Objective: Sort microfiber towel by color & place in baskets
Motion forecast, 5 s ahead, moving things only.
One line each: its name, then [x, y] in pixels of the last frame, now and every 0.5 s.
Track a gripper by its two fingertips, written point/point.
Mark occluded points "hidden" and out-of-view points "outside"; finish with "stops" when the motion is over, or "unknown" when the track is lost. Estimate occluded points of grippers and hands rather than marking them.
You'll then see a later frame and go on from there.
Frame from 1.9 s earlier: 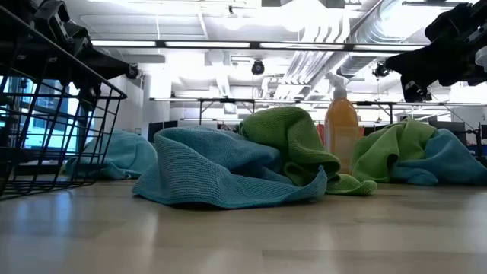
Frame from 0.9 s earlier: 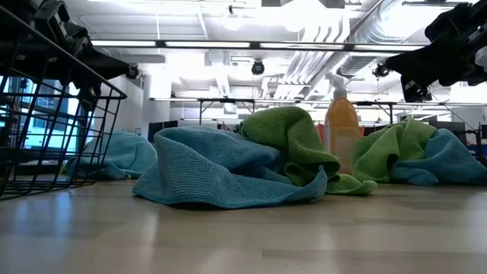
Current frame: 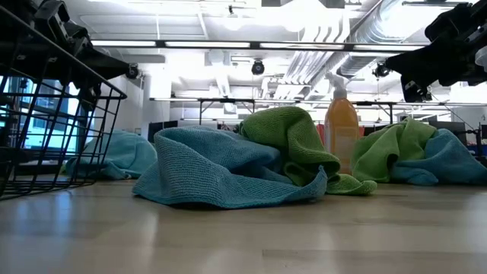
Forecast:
green microfiber towel: [391, 150] [391, 150] [391, 150] [391, 150] [391, 150] [391, 150] [391, 150] [391, 150] [390, 149] [377, 109] [350, 66]
robot's left gripper: [130, 71]/[130, 70] [130, 71]/[130, 70] [130, 71]/[130, 70] [130, 71]/[130, 70] [130, 71]/[130, 70] [130, 71]/[130, 70] [130, 69]/[130, 69] [130, 69]/[130, 69] [130, 69]/[130, 68] [131, 42]/[131, 41] [125, 18]/[125, 18]
robot's right gripper: [384, 64]/[384, 64] [384, 64]/[384, 64] [389, 17]/[389, 17] [381, 4]/[381, 8] [373, 74]/[393, 85] [385, 109]/[413, 112] [383, 123]/[410, 123] [395, 138]/[420, 137] [402, 129]/[403, 129] [387, 85]/[388, 85] [357, 31]/[357, 31]

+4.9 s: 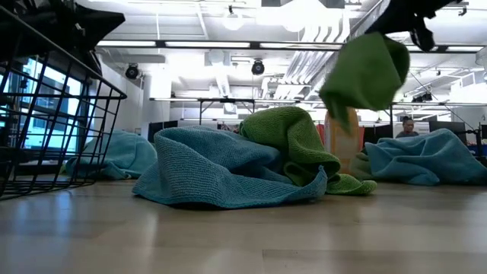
green microfiber towel: [366, 76] [287, 26] [277, 13] [256, 11] [236, 14] [234, 16] [227, 17] [189, 16] [128, 33] [63, 64] [24, 98]
robot's left gripper: [125, 18]/[125, 18] outside outside outside outside outside outside outside outside [0, 5]/[0, 5] outside
robot's right gripper: [365, 37]/[365, 37] outside outside outside outside outside outside outside outside outside [305, 7]/[309, 15]

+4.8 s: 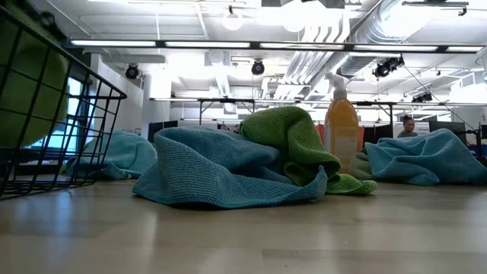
green microfiber towel: [24, 82] [23, 123] [23, 151] [23, 158] stops
green microfiber towel: [298, 153] [298, 153] [298, 153] [298, 153] [298, 153] [298, 153] [298, 153] [298, 153] [299, 156] [298, 154] [292, 137]
robot's right gripper: outside/[304, 4] [308, 11]/[311, 18] [309, 10]/[311, 19] [309, 10]/[311, 19] [307, 8]/[310, 18] outside outside [262, 36]/[261, 54] [267, 125]/[268, 133] [271, 145]/[271, 145] [273, 75]/[273, 75]

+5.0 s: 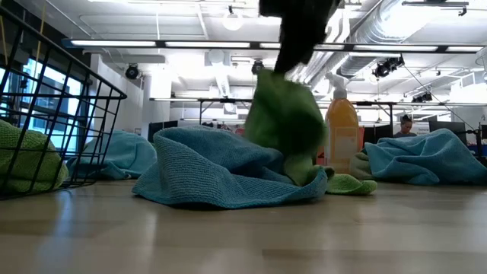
green microfiber towel: [292, 137] [282, 114] [264, 84] [268, 77] [272, 70] [276, 65] [279, 66] [277, 67] [268, 67] [204, 55] [118, 38]
robot's left gripper: outside outside outside outside [244, 17]/outside [277, 15]/outside [291, 12]/outside outside [280, 7]/[280, 7] [219, 9]/[219, 9] outside
robot's right gripper: [273, 75]/[273, 75] [291, 4]/[291, 4] outside outside outside outside outside outside outside outside outside

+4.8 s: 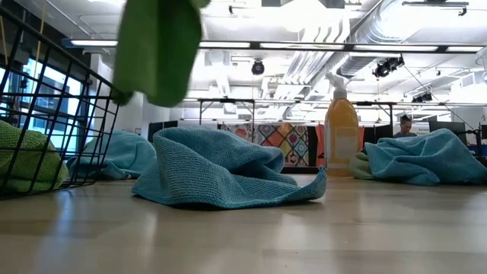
green microfiber towel: [158, 43] [57, 30] [49, 49] [41, 67] [38, 80] [35, 94] [32, 106] [28, 111] [27, 108] [25, 105] [24, 104]
robot's left gripper: outside outside outside outside outside outside outside outside outside [57, 12]/outside [144, 83]/[154, 78]
robot's right gripper: outside outside outside outside outside outside/[323, 4] outside/[328, 9] stops

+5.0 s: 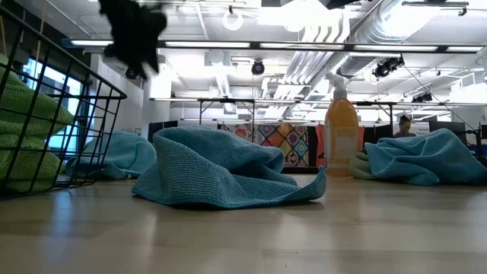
blue microfiber towel: [122, 154] [122, 154] [122, 154] [122, 155] [121, 149] [124, 113] [130, 80] [182, 59] [249, 31] [265, 21] [256, 23]
robot's left gripper: [144, 83]/[154, 78] [104, 127]/[122, 126] [105, 129]/[124, 128] [106, 137]/[120, 136] [116, 127]/[116, 127] [130, 70]/[130, 70] [134, 30]/[134, 30] [182, 7]/[182, 7] outside outside outside
robot's right gripper: outside/[328, 10] outside/[329, 11] outside/[329, 11] outside/[329, 11] outside/[329, 11] outside/[329, 11] outside/[329, 11] outside/[329, 11] outside/[325, 6] outside outside

